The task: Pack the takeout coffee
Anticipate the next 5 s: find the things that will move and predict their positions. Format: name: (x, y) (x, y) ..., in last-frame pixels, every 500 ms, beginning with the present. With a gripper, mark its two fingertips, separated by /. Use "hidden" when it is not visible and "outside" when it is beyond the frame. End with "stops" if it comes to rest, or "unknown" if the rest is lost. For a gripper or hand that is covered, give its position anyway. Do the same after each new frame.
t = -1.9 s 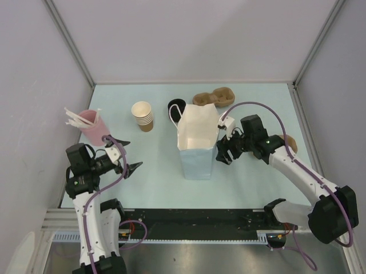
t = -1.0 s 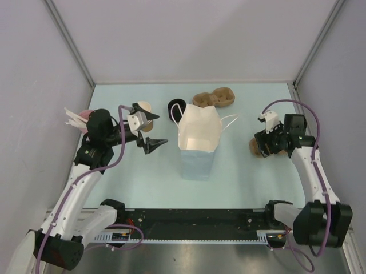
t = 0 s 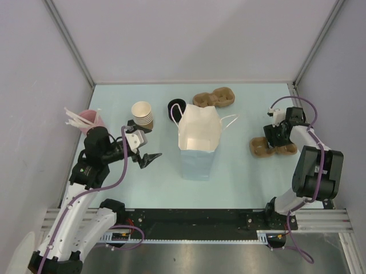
brown pulp cup carrier: (273, 147) (274, 146) (275, 145) (275, 143) (274, 103) (236, 86) (211, 109) (201, 128) (199, 136) (198, 139) (198, 141)
robot's left gripper: (152, 131)/(162, 153) (152, 132)/(162, 154) (153, 132)/(162, 154) (153, 134)/(162, 155) (152, 133)/(162, 154) (149, 132)/(159, 152) (145, 130)/(156, 150) (145, 131)/(156, 150) (145, 131)/(156, 150) (145, 131)/(156, 150) (145, 119)/(157, 138)
robot's right gripper: (268, 146)/(280, 143) (270, 146)/(279, 144) (270, 149)/(279, 147) (272, 146)/(277, 145) (276, 105)/(281, 103) (239, 83)/(244, 78) (202, 111)/(204, 106) (202, 130)/(203, 123) (199, 141)/(199, 135) (196, 147)/(196, 141) (198, 147)/(198, 142)

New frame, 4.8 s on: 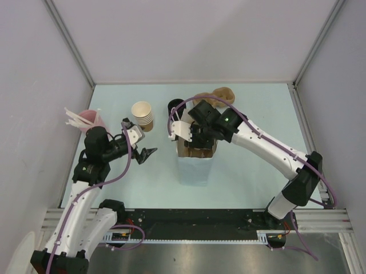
robot's left gripper: (145, 128)/(157, 147) (147, 112)/(159, 133) (162, 111)/(171, 133) (175, 115)/(184, 136) (177, 117)/(182, 128) (174, 121)/(176, 124) (171, 120)/(173, 122) (169, 118)/(169, 119) (166, 116)/(166, 117) stops

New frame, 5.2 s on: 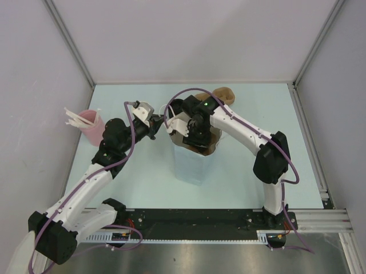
light blue paper bag: (194, 147) (192, 148) (191, 148) (194, 147) (196, 147) (197, 147) (197, 147) (197, 147) (199, 141) (226, 124) (247, 115)
brown pulp cup carrier: (202, 141) hidden (199, 152) (199, 153) (200, 153) (200, 153) (200, 153) (200, 153) (202, 149) hidden hidden
robot's left gripper: (165, 115)/(165, 116) (164, 114)/(166, 116) (164, 114)/(168, 118) (163, 113)/(172, 122) (161, 110)/(174, 123) (160, 105)/(175, 122) (154, 104)/(168, 125) (151, 110)/(165, 131) (152, 113)/(166, 134) stops
robot's right gripper: (202, 152)/(202, 147) (200, 158)/(201, 143) (195, 149)/(196, 131) (198, 138)/(201, 119) (198, 137)/(201, 119) (202, 116)/(210, 98) (207, 114)/(216, 96) (206, 120)/(212, 107) (213, 109)/(214, 109) (250, 100)/(250, 100) (280, 99)/(280, 99)

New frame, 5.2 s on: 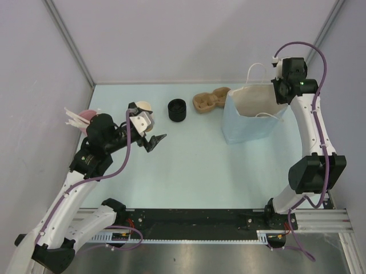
light blue paper bag: (253, 113) (265, 112) stops
robot's left gripper: (153, 112)/(166, 133) (152, 112)/(166, 132) (145, 107)/(161, 125) (137, 104)/(153, 119) (142, 103)/(154, 117) (143, 104)/(153, 115) (144, 108)/(151, 116) (144, 111)/(150, 116) (146, 113)/(148, 115) (147, 114)/(147, 114) (146, 109)/(146, 109)
robot's right gripper: (284, 99)/(284, 99) (291, 103)/(301, 101) (280, 88)/(308, 81) (232, 139)/(242, 122) (225, 159)/(231, 143) stops

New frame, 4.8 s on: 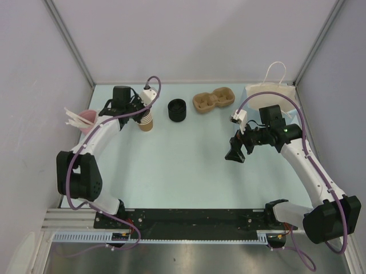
brown paper cup: (142, 110) (142, 106) (139, 98) (164, 106) (186, 138) (193, 152) (194, 154) stops
robot's left gripper: (146, 113)/(146, 113) (145, 105)/(145, 105) (141, 96)/(141, 96) (169, 113)/(169, 113) (190, 147)/(190, 147) (196, 159)/(196, 159) (196, 160)/(197, 161) (197, 154)/(198, 165) (184, 114)/(191, 134) (180, 99)/(190, 114) (180, 98)/(189, 109)
robot's right gripper: (225, 157)/(232, 142) (225, 157)/(232, 142) (225, 157)/(233, 142) (228, 153)/(236, 139) (232, 148)/(242, 134) stops

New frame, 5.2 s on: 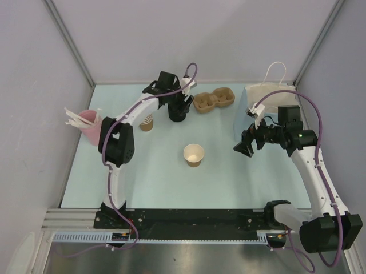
black cup lid: (177, 106) (177, 106) (177, 106) (176, 106) (177, 103) (178, 110) (179, 140) (183, 154) (184, 155) hidden hidden
robot's left gripper: (180, 102)/(189, 111) (180, 107)/(186, 113) (181, 108)/(185, 112) (182, 109)/(183, 111) (182, 102)/(183, 103) (183, 111)/(183, 112) (176, 152)/(176, 155) (181, 164)/(181, 165) (183, 162)/(182, 163) (185, 159)/(184, 160) (183, 146)/(176, 163)
robot's right gripper: (234, 148)/(244, 133) (234, 149)/(244, 134) (234, 149)/(244, 135) (234, 149)/(244, 135) (233, 149)/(243, 135) (232, 151)/(241, 136) (216, 158)/(219, 133) (198, 167)/(195, 142) (185, 164)/(184, 142) (185, 159)/(185, 155) (188, 157)/(188, 156)

